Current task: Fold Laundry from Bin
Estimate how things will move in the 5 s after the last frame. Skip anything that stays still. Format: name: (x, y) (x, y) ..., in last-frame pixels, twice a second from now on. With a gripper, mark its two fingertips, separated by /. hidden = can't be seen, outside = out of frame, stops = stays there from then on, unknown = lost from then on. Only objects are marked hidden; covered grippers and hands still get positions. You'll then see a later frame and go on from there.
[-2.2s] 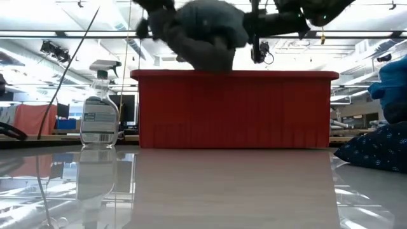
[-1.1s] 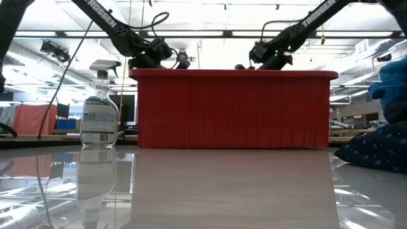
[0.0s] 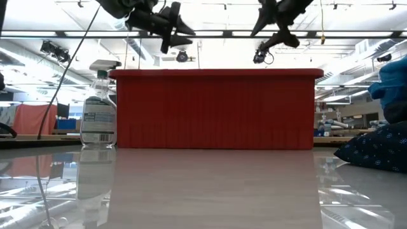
turquoise garment: (392, 81) (392, 81) (392, 81) (332, 80) (263, 77) (226, 76) (226, 74) (226, 73) hidden hidden (229, 46)
plain dark garment: (397, 113) (397, 113) (397, 113) (360, 110) (317, 107) (293, 104) (291, 101) (287, 97) (269, 57) (252, 18) (245, 42)
navy patterned garment: (379, 149) (379, 149) (379, 149) (329, 147) (271, 144) (238, 143) (233, 144) (228, 141) (219, 95) (209, 49) (220, 66)
robot's left gripper: (192, 42)/(195, 34) (221, 22)/(224, 10) (225, 24)/(235, 6) (199, 31)/(215, 11) (138, 75)/(154, 60) (137, 106)/(164, 74) (161, 119)/(182, 79) (178, 154)/(200, 119) (210, 101)/(212, 96) (215, 18)/(216, 14) (216, 33)/(217, 30)
robot's right gripper: (250, 37)/(260, 50) (281, 47)/(289, 59) outside outside (253, 79)/(264, 105) (298, 57)/(312, 89) (289, 98)/(316, 141) (255, 122)/(282, 163) (236, 115)/(244, 131) (225, 24)/(227, 38) (230, 32)/(231, 40)

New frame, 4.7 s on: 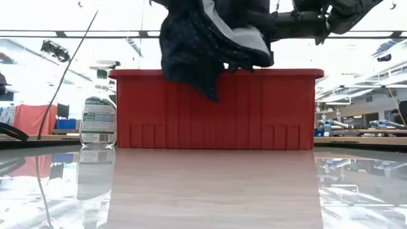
red plastic bin: (216, 108) (216, 108) (224, 108) (231, 107) (234, 106) (233, 107) (228, 108) stops
plain dark garment: (244, 15) (245, 56) hidden hidden hidden hidden hidden hidden hidden hidden hidden
navy patterned garment: (210, 45) (226, 76) hidden hidden hidden hidden hidden hidden hidden hidden hidden
robot's left gripper: (213, 18)/(215, 14) (222, 54)/(223, 52) (224, 103)/(228, 97) (210, 70)/(214, 62) (203, 34)/(202, 26) (175, 77)/(175, 77) (187, 88)/(188, 88) (191, 77)/(191, 77) (228, 10)/(228, 10) outside outside
robot's right gripper: (226, 24)/(227, 35) (234, 58)/(238, 64) (249, 102)/(261, 110) (266, 69)/(284, 79) (277, 26)/(277, 43) (292, 81)/(291, 83) (261, 90)/(261, 90) (262, 59)/(262, 59) outside outside outside

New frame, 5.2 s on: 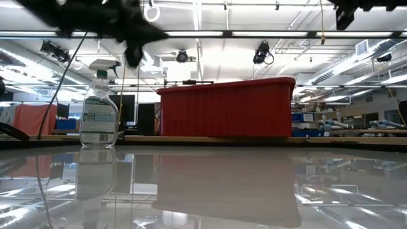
robot's left gripper: (175, 28)/(175, 28) (131, 40)/(131, 40) (115, 43)/(115, 43) (101, 40)/(101, 40) (95, 37)/(95, 37) (96, 32)/(96, 32) (99, 39)/(99, 39) stops
robot's right gripper: outside (315, 10)/(315, 10) (313, 17)/(313, 17) (310, 27)/(310, 27) (314, 32)/(314, 32) (321, 28)/(320, 28) (321, 30)/(319, 33) stops

